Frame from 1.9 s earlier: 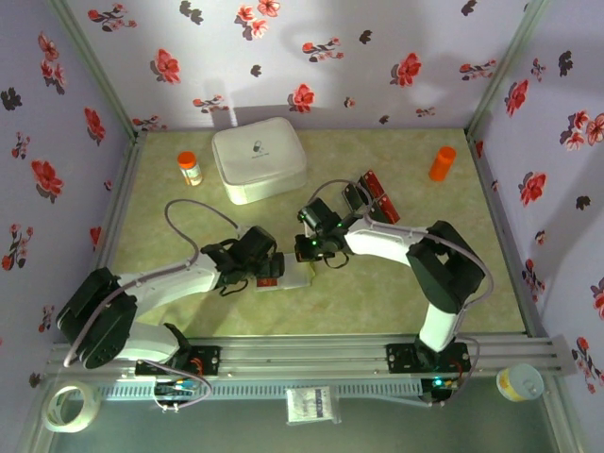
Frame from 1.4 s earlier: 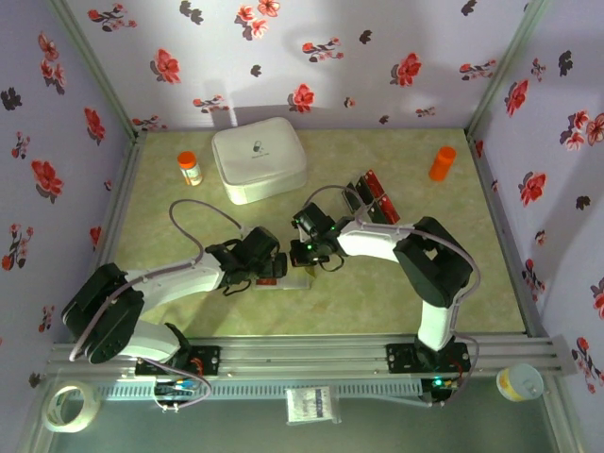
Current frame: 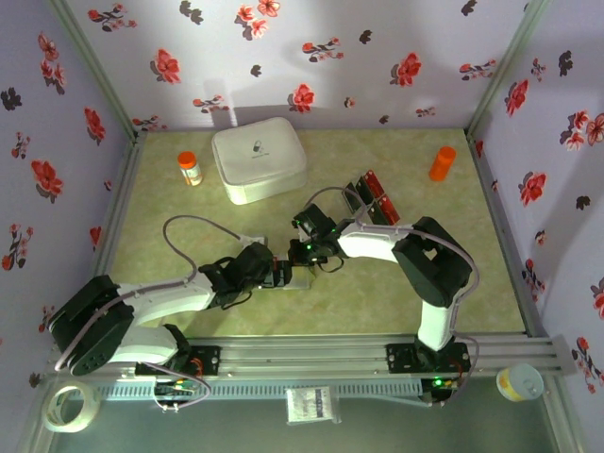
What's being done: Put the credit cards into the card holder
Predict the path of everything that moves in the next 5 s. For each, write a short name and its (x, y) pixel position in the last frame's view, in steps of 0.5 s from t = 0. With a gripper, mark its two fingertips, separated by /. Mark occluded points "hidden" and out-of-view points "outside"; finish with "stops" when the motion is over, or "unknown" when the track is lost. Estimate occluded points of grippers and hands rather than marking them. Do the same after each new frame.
robot's left gripper: (255, 268)/(286, 268) (255, 274)/(285, 274) (255, 274)/(283, 274) (255, 273)/(283, 274) (255, 274)/(281, 274) (253, 273)/(281, 274) (238, 263)/(271, 262) (215, 261)/(249, 254) (210, 267)/(243, 259) (213, 269)/(246, 262) (218, 270)/(251, 264)
robot's right gripper: (291, 262)/(292, 262) (291, 261)/(292, 261) (290, 258)/(300, 259) (286, 258)/(298, 259) (283, 257)/(296, 259) (280, 256)/(292, 259) (277, 253)/(289, 256) (256, 257)/(268, 260) (256, 261)/(268, 264) (263, 257)/(274, 261) (270, 252)/(278, 255)

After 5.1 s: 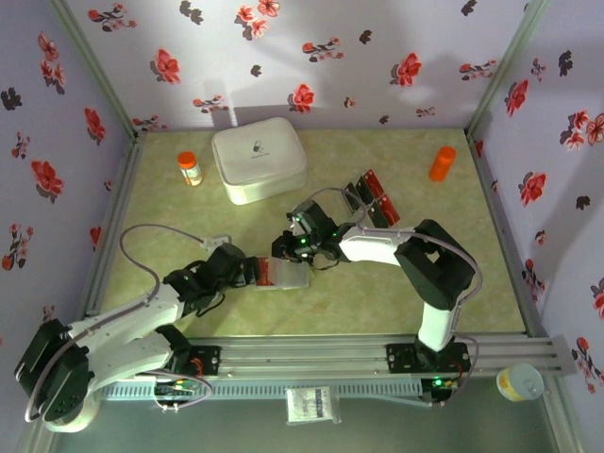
black credit card: (377, 216) (377, 216) (377, 216) (377, 216) (377, 216) (377, 217) (377, 217) (376, 216) (366, 211) (333, 224) (287, 252)
robot's left gripper: (219, 270)/(252, 264) (222, 269)/(255, 264) (225, 273)/(257, 269) (224, 276)/(257, 273) (223, 278)/(256, 274) stops
robot's right gripper: (272, 254)/(276, 255) (270, 264)/(273, 264) (269, 264)/(271, 265) (268, 259)/(272, 260) (318, 212)/(328, 214) (372, 207)/(382, 207) (379, 213)/(386, 212) (379, 212)/(380, 212) (373, 208)/(374, 208) (322, 222)/(323, 222) (287, 252)/(288, 252)

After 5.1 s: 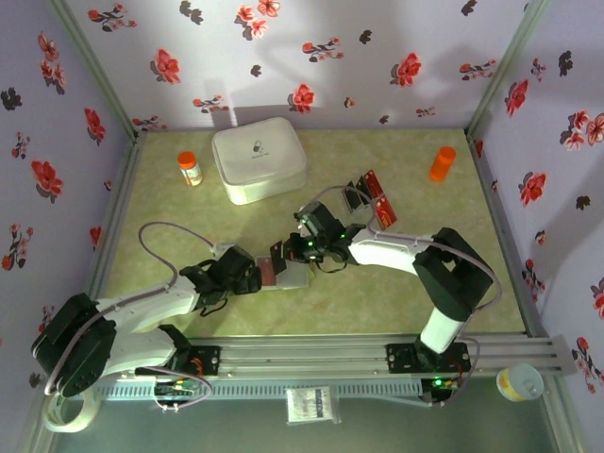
black credit card: (277, 258) (274, 260) (272, 261) (277, 261) (286, 259) (290, 257) (285, 256) (284, 259) (286, 260) stops
robot's right gripper: (285, 253)/(285, 254) (281, 257)/(282, 257) (280, 258)/(280, 258) (279, 258)/(279, 258) (288, 250)/(289, 250) (298, 256)/(299, 257) (293, 254)/(293, 255) (292, 257)/(292, 258) (295, 260)/(295, 260) stops

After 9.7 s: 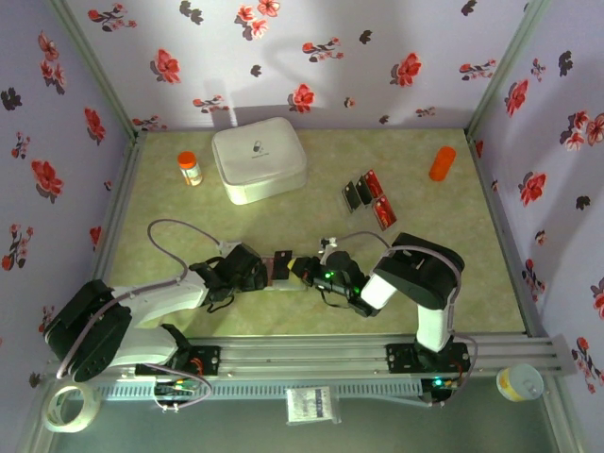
black credit card: (282, 265) (283, 268) (283, 270) (282, 271) (283, 273) (279, 273) (273, 273) (271, 273) (270, 273) (262, 273) (256, 274)
robot's left gripper: (227, 278)/(259, 274) (227, 278)/(259, 274) (226, 278)/(259, 274) (227, 278)/(259, 274) (227, 278)/(259, 274) (226, 278)/(259, 274) (227, 278)/(259, 274) (222, 276)/(255, 271) (212, 283)/(245, 277) (212, 283)/(245, 276) (210, 278)/(243, 270)
robot's right gripper: (290, 264)/(290, 265) (292, 268)/(292, 268) (292, 270)/(292, 270) (291, 271)/(292, 271) (292, 274)/(292, 274) (291, 274)/(291, 274) (283, 273)/(283, 273) (283, 268)/(291, 269) (278, 264)/(279, 264) (269, 268)/(269, 268) (263, 268)/(266, 267)

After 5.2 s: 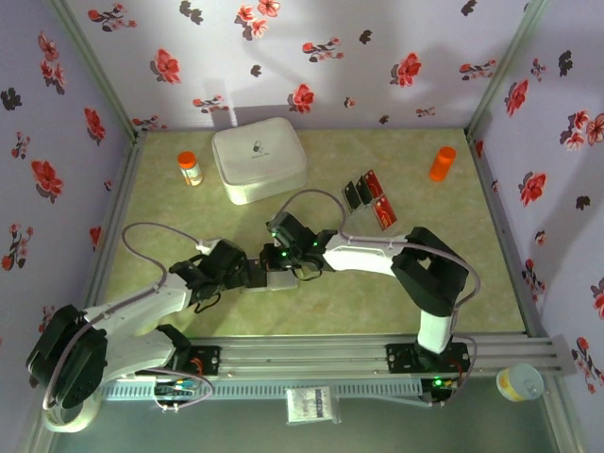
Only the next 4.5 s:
robot's left gripper: (209, 278)/(242, 270) (203, 284)/(236, 275) (202, 286)/(235, 278) (202, 286)/(235, 278) (201, 280)/(234, 270) (204, 271)/(237, 261) (217, 265)/(248, 256) (219, 258)/(251, 250) (222, 259)/(253, 251) (225, 258)/(255, 250)
robot's right gripper: (263, 263)/(264, 263) (267, 268)/(267, 268) (267, 274)/(268, 274) (264, 275)/(265, 275) (264, 267)/(266, 267) (281, 261)/(289, 261) (299, 265)/(315, 264) (298, 270)/(315, 267) (305, 268)/(321, 265) (302, 259)/(319, 258)

